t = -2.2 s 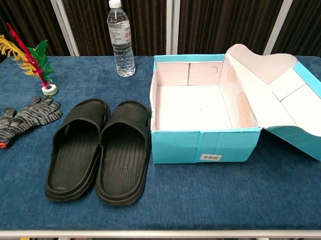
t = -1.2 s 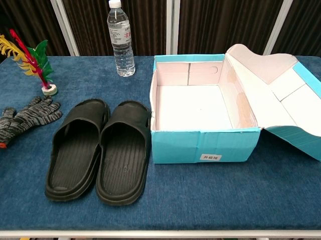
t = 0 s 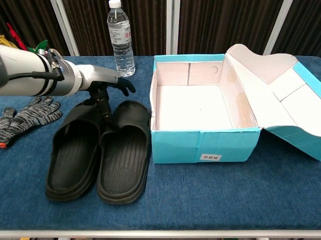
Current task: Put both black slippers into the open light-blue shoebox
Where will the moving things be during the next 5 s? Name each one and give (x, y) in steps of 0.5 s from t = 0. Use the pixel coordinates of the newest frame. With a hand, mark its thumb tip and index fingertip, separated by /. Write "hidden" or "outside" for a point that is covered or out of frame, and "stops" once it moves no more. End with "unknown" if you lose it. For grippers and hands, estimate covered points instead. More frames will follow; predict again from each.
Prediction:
black slipper: (125, 151) (127, 149) (124, 125) (135, 77) (184, 54) (215, 76) (219, 86) (218, 90) (215, 98) (215, 103) (215, 103)
left robot hand: (117, 130)/(134, 92) (124, 130)/(131, 104) (114, 106)/(116, 78) (119, 59)/(117, 32) (164, 37)/(160, 13) (196, 63)/(193, 40) (201, 77)/(196, 55) (201, 86)/(196, 63) (198, 94)/(196, 65) (200, 94)/(202, 54) (175, 82)/(185, 35)

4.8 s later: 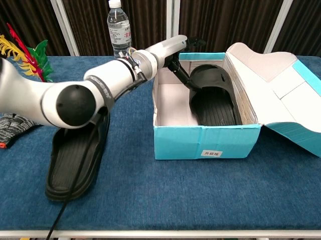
black slipper: (78, 149) (78, 149) (78, 149) (77, 150) (84, 129) (103, 71) (164, 58) (187, 72) (183, 80) (180, 97) (181, 100)
left robot hand: (201, 90)/(206, 43) (135, 70)/(153, 22) (63, 111)/(84, 74) (70, 135)/(87, 102) (81, 111)/(90, 82) (93, 48)/(95, 26) (153, 36)/(150, 16) (176, 52)/(171, 31) (172, 67)/(167, 42) (173, 86)/(169, 60) (172, 92)/(169, 64)

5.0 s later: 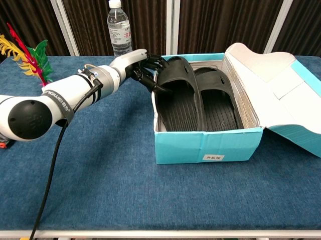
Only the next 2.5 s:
left robot hand: (172, 92)/(169, 64) (168, 88)/(175, 53) (176, 78)/(181, 53) (201, 76)/(190, 67) (186, 75)/(175, 66) (144, 41)/(140, 28)

